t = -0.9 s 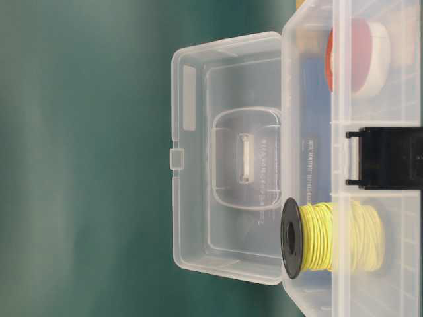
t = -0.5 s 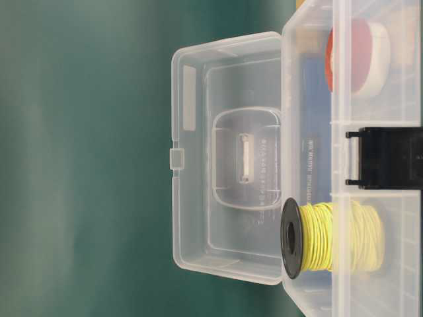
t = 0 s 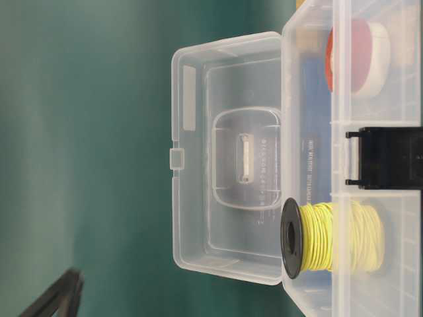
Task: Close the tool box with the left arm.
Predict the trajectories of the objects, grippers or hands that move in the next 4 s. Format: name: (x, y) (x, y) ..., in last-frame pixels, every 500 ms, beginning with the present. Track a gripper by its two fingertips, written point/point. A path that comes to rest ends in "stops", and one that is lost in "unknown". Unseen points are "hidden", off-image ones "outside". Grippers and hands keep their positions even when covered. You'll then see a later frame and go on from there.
clear plastic tool box lid: (228, 158) (228, 158) (228, 158) (226, 159) (212, 159) (214, 158) (261, 158) (281, 158) (281, 158)
black robot gripper: (81, 273)/(78, 270) (151, 214)/(148, 211) (205, 205)/(201, 202) (191, 203)/(187, 200) (162, 223)/(157, 218) (163, 252)/(159, 246) outside outside outside

